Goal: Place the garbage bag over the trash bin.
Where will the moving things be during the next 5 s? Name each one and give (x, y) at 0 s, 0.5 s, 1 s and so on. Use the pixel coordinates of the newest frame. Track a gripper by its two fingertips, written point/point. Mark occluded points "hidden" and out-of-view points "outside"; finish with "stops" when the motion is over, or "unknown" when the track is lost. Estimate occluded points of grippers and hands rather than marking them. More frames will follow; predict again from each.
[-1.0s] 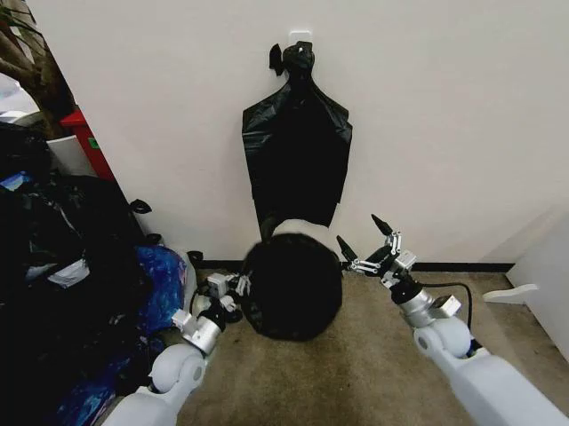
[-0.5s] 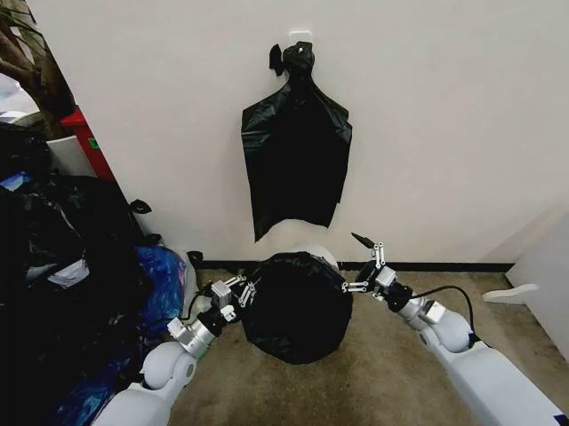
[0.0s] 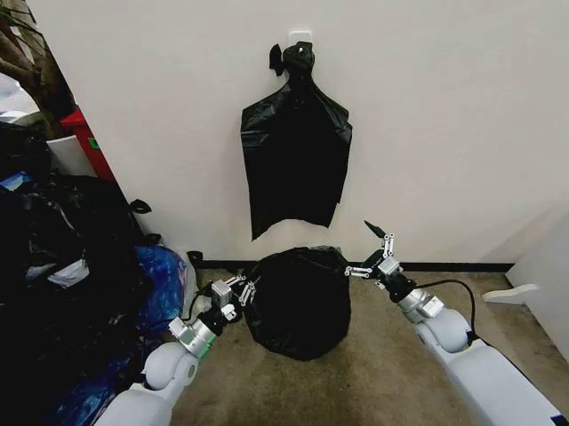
black garbage bag: (297, 303) (305, 314) (312, 323) stops
white trash bin: (297, 302) (305, 315) (312, 325) stops
robot's left gripper: (262, 265)/(263, 266) (259, 274)/(260, 274) (268, 312)/(275, 311) (255, 296)/(279, 292) (242, 298)/(271, 291) (250, 304)/(277, 298) (249, 302)/(276, 298) (249, 296)/(276, 292) (247, 284)/(274, 279) (235, 257)/(266, 256) (187, 231)/(227, 231)
robot's right gripper: (362, 223)/(335, 247) (370, 213)/(331, 235) (359, 222)/(322, 245) (359, 224)/(322, 247) (357, 230)/(320, 253) (330, 276)/(296, 296) (320, 312)/(285, 323) (319, 317)/(285, 329) (322, 317)/(288, 330) (338, 273)/(298, 284) (390, 220)/(344, 231)

